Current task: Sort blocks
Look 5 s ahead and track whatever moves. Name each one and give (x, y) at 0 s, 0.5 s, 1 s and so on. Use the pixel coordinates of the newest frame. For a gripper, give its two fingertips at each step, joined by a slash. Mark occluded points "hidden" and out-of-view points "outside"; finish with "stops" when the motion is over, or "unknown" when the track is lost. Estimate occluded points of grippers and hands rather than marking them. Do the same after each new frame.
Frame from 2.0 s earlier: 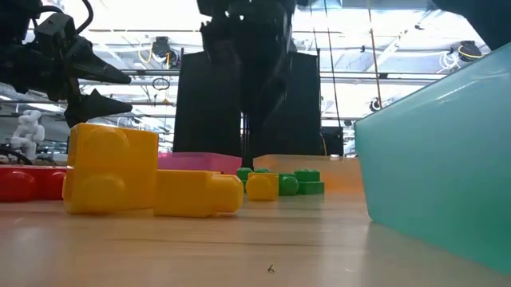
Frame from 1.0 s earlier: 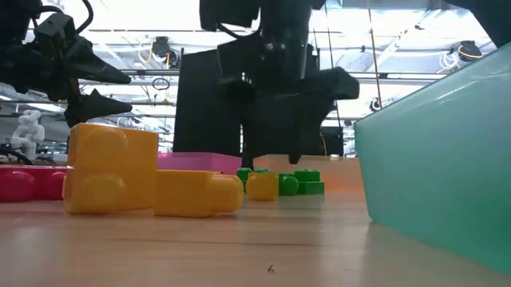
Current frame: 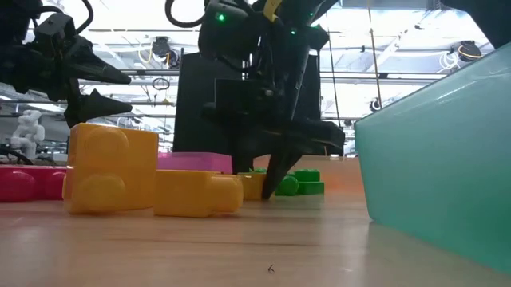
small yellow block: (248, 187) (222, 126) (261, 122) hidden hidden hidden hidden hidden hidden hidden hidden
large yellow two-stud block: (112, 168) (112, 168) (112, 168) (112, 168) (112, 168) (112, 168) (112, 168) (112, 168) (112, 168) (120, 169) (127, 169)
yellow one-stud block: (198, 193) (198, 193) (198, 193) (198, 193) (198, 193) (198, 193) (198, 193) (198, 193) (198, 193) (198, 193) (210, 194)
wide red block: (30, 183) (30, 183) (30, 183) (30, 183) (30, 183) (30, 183) (30, 183) (30, 183) (30, 183) (65, 187) (97, 187)
yellow block: hidden hidden hidden hidden hidden hidden hidden hidden hidden (13, 186) (266, 187)
robot's left gripper: (133, 109)/(132, 84) (132, 109)/(132, 83) (134, 65)/(129, 31) (105, 44)/outside (104, 82)/(109, 54) (75, 103)/(87, 77) outside outside outside (72, 198)/(73, 198) (181, 170)/(182, 170)
robot's right gripper: (267, 198)/(243, 189) (224, 142)/(221, 140) (265, 126)/(270, 126) (275, 131)/(290, 133) (226, 88)/(245, 111) (179, 6)/(194, 50) outside outside outside outside outside

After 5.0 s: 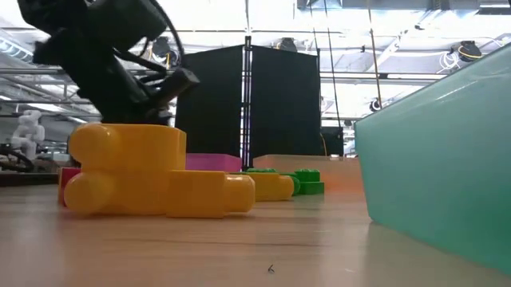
green two-stud block: (277, 184) (277, 184) (277, 184) (277, 184) (277, 184) (277, 184) (277, 184) (284, 185) (289, 186) stops
small red block: hidden hidden hidden hidden hidden hidden hidden (235, 149) (217, 127) (212, 129) hidden
robot's left gripper: (181, 170)/(182, 170) (238, 46)/(238, 44) outside outside outside outside outside outside stops
robot's right gripper: outside (294, 10)/(295, 29) (224, 96)/(245, 106) (210, 160)/(240, 165) (216, 171)/(246, 174) (227, 167)/(256, 168) (231, 188)/(253, 188) (234, 172)/(240, 172) (207, 115)/(207, 115) (203, 117)/(208, 120) (184, 88)/(196, 103)

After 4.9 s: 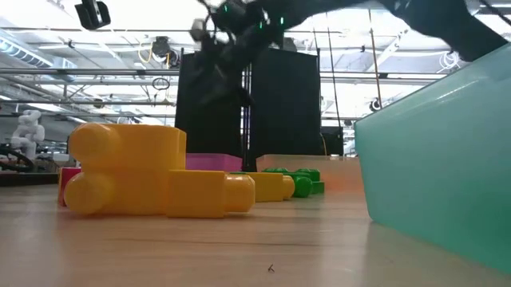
red two-stud block: hidden hidden hidden hidden hidden (200, 149) (200, 126) hidden hidden hidden hidden
robot's left gripper: outside outside outside outside outside outside outside outside outside outside (108, 2)/(107, 1)
robot's right gripper: (186, 92)/(199, 108) (207, 129)/(204, 122) (217, 169)/(200, 158) (213, 175)/(196, 163) (210, 193)/(198, 184) (202, 170)/(202, 170) (194, 113)/(194, 113) (202, 124)/(208, 124) (176, 103)/(185, 106) (177, 137)/(190, 136) (180, 159)/(195, 155)

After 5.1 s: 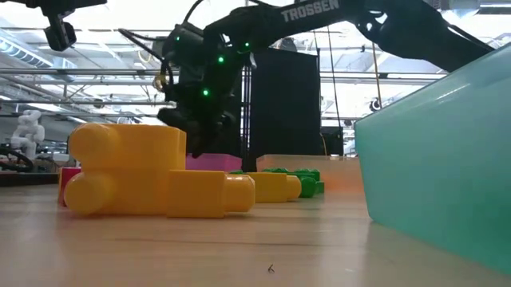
red block: hidden hidden hidden hidden hidden hidden hidden (172, 107) (187, 142) hidden hidden
robot's right gripper: (182, 161)/(197, 156) (182, 171)/(198, 167) (163, 171)/(179, 169) (161, 158)/(177, 155) (171, 169)/(185, 166) (171, 186)/(186, 184) (180, 184)/(187, 183) (165, 113)/(173, 116) (177, 125)/(192, 129) (190, 127)/(204, 132) (199, 142)/(201, 143)

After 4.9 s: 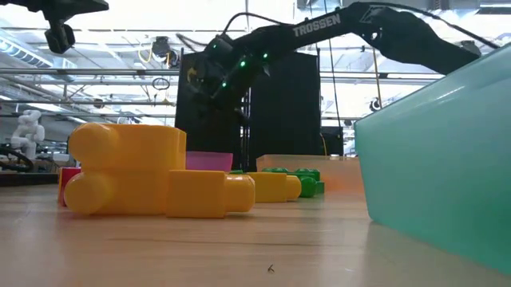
pink plastic bin: (188, 170) (188, 170) (200, 170) (207, 170) stops
robot's left gripper: (109, 10)/(109, 9) (110, 11)/(110, 10) (111, 12)/(110, 10) (104, 70)/(104, 70) (119, 113)/(119, 113) (121, 145)/(121, 145) (145, 163)/(145, 163) (150, 167)/(150, 167) (165, 99)/(165, 99) outside outside
robot's right gripper: (199, 135)/(203, 137) (223, 156)/(223, 156) (237, 158)/(237, 158) (225, 95)/(225, 95) (249, 33)/(249, 33) (249, 36)/(249, 36) (250, 37)/(250, 37) (249, 36)/(249, 36) (258, 45)/(258, 46) (156, 67)/(173, 79) (126, 140)/(152, 148)

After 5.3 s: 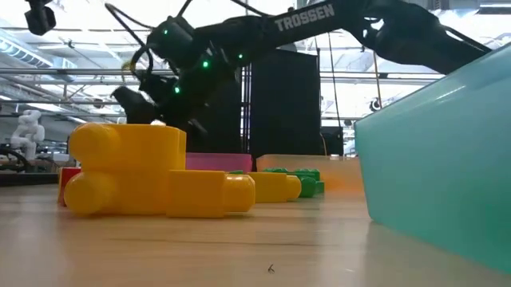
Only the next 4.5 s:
red block: hidden hidden hidden hidden hidden hidden hidden hidden (147, 136) (178, 147)
robot's left gripper: outside outside outside (91, 3)/(91, 3) (90, 9)/(90, 9) (90, 10)/(90, 10) (90, 10)/(90, 10) (88, 15)/(88, 15) stops
robot's right gripper: (127, 152)/(153, 158) (140, 179)/(162, 180) (151, 153)/(160, 156) (198, 126)/(206, 129) (183, 109)/(205, 127) (161, 111)/(164, 119) (153, 166)/(157, 164) (165, 189)/(168, 184) (161, 126)/(167, 126) (198, 126)/(209, 128)

